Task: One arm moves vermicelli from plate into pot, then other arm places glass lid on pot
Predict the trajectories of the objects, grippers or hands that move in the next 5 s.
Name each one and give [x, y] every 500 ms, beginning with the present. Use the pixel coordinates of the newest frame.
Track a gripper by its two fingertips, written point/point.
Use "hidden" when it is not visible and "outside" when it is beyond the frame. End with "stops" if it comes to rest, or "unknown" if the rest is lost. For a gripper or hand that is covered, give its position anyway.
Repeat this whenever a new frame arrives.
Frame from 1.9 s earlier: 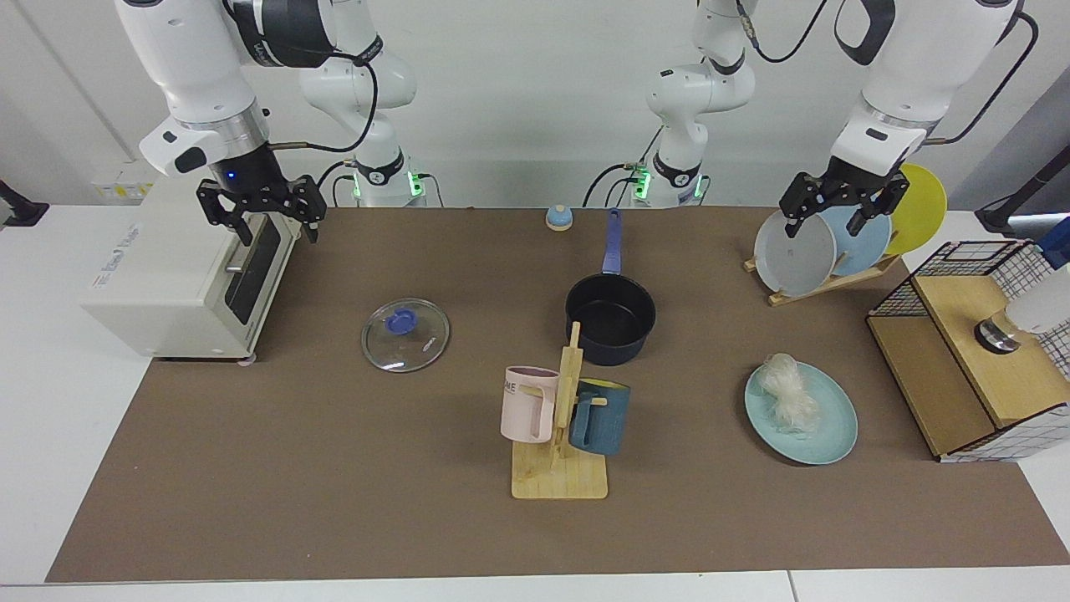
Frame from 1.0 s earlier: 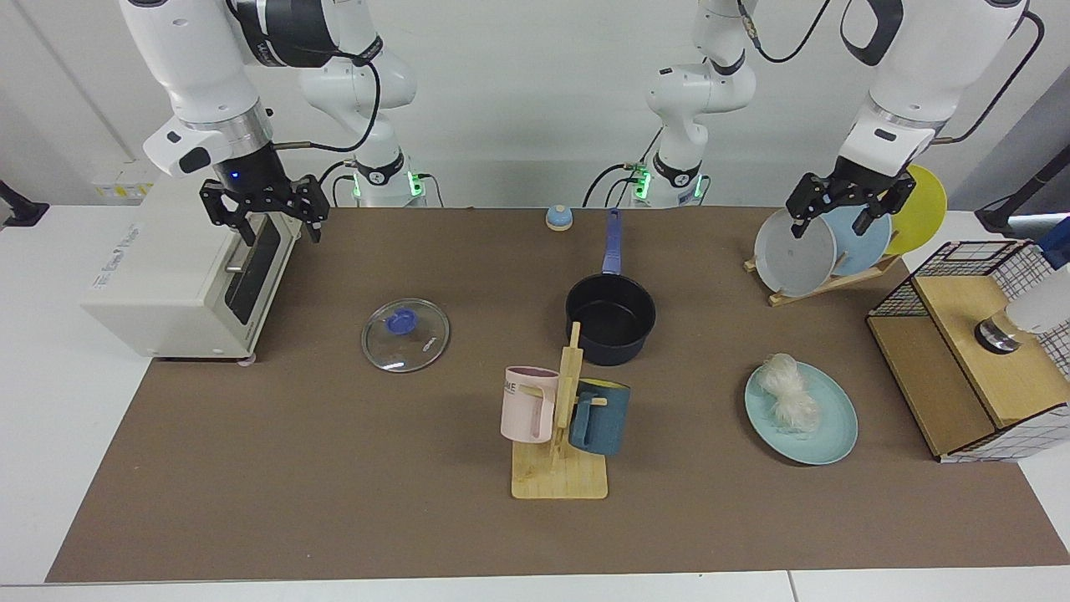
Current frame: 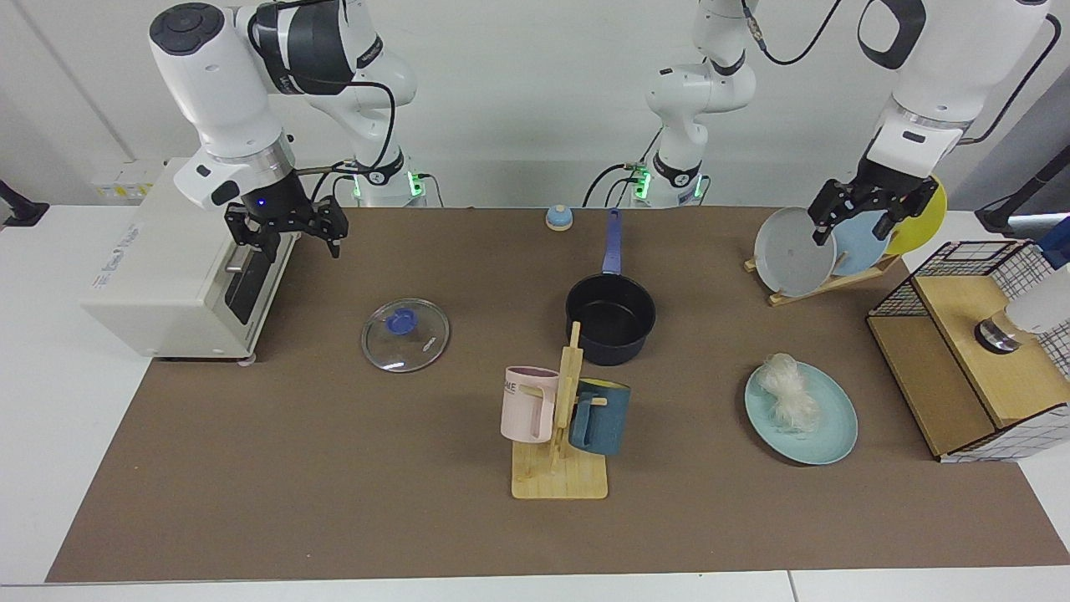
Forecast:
white vermicelli bundle: [789, 391] [789, 391] [789, 391] [789, 391] [789, 391] [789, 391] [792, 382] [747, 318] [638, 290] [604, 286] [602, 297]
robot's left gripper: [821, 241]/[877, 236] [838, 250]/[891, 245] [835, 345]/[884, 338] [809, 408]/[850, 398] [781, 407]/[821, 397] [783, 407]/[805, 402] [777, 369]/[798, 363] [654, 299]/[676, 294] [617, 299]/[638, 294] [593, 298]/[613, 295] [597, 312]/[617, 309]
robot's right gripper: [277, 259]/[336, 255] [297, 270]/[355, 264] [308, 275]/[365, 269] [368, 299]/[422, 292] [376, 324]/[424, 318] [377, 329]/[422, 324] [377, 328]/[422, 322] [384, 327]/[422, 321] [394, 328]/[414, 325] [384, 316]/[406, 313] [393, 303]/[417, 299]

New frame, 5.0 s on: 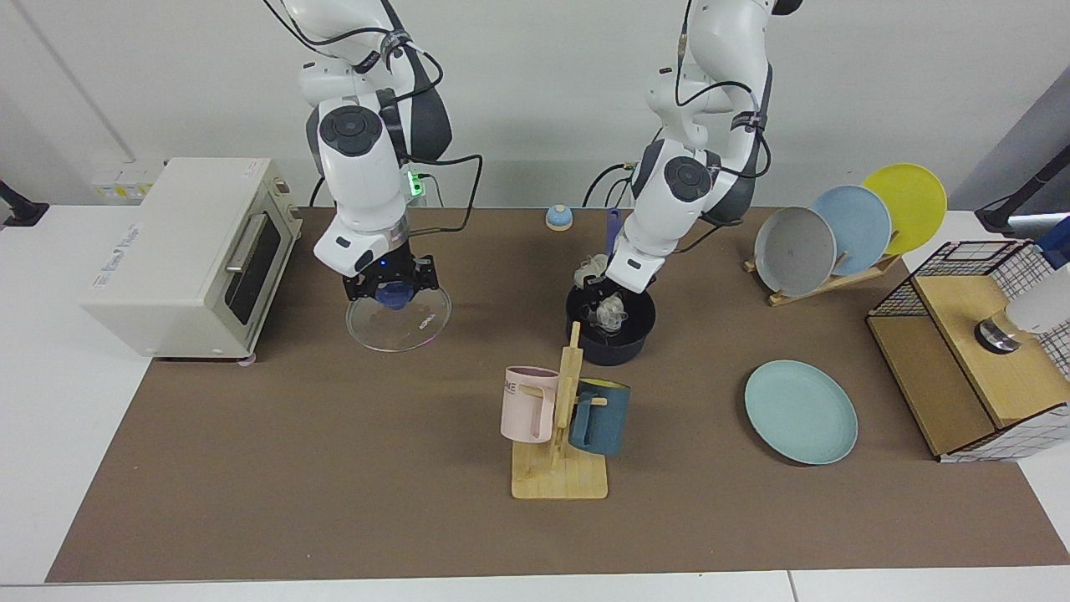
glass lid with blue knob: [398, 314] [409, 310] [468, 294] [532, 293] [578, 302] [611, 309] stops
robot's left gripper: [596, 311]/[615, 308] [600, 297]/[643, 292] [676, 257]/[724, 249] [730, 243]/[779, 238] [776, 241]/[828, 238] [789, 238]/[840, 236] [788, 238]/[839, 237] [785, 238]/[837, 237] [791, 239]/[843, 236] stops
robot's right gripper: [393, 303]/[417, 300] [400, 301]/[424, 297] [460, 285]/[483, 282] [546, 287]/[569, 287] [589, 297]/[611, 298] [601, 302]/[622, 304] [602, 302]/[622, 304] [604, 301]/[624, 303] [601, 299]/[622, 301] [596, 298]/[622, 301] [581, 293]/[626, 300]

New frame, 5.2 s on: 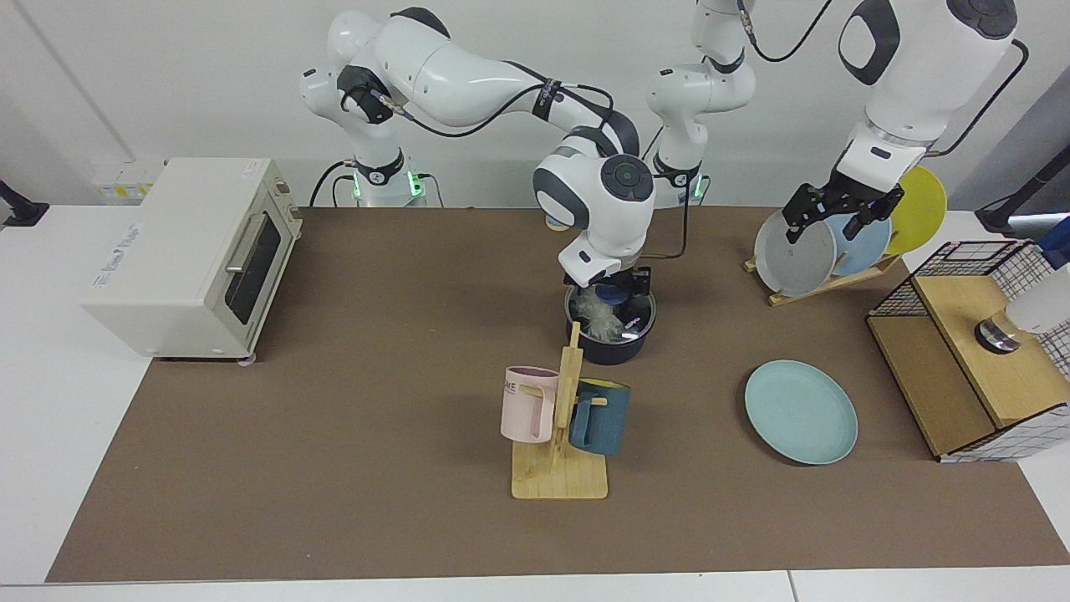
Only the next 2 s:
robot's right gripper: [576, 292]/[623, 299] [563, 291]/[613, 298] [465, 285]/[523, 289] [306, 257]/[369, 264] [248, 222]/[310, 226]

